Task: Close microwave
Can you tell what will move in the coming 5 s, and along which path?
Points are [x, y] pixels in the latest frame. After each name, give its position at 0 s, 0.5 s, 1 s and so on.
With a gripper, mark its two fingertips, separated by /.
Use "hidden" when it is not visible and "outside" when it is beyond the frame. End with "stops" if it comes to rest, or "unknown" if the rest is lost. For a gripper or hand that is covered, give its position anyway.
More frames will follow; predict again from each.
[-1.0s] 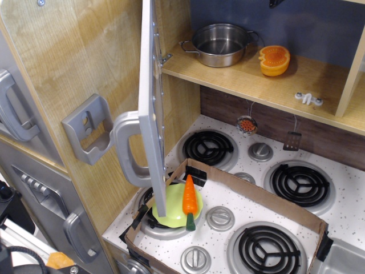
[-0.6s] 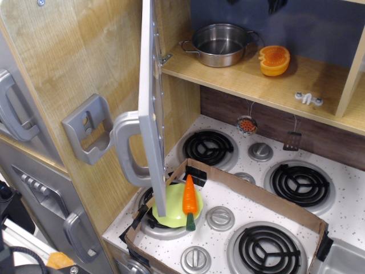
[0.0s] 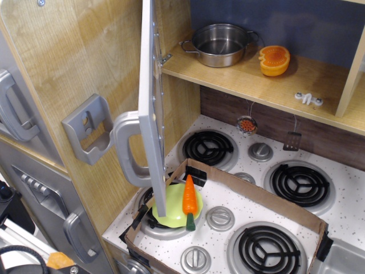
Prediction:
gray microwave door: [151, 96] [151, 96] [151, 96] [155, 95] [180, 92] [213, 85] [230, 74] [240, 62] [251, 50] stops
black robot gripper: outside outside [87, 10]/[112, 22] [91, 32]/[117, 46] [126, 35]/[154, 49] [167, 35]/[195, 48] [194, 28]/[222, 41] [216, 19]/[245, 32] [238, 11]/[269, 23] stops

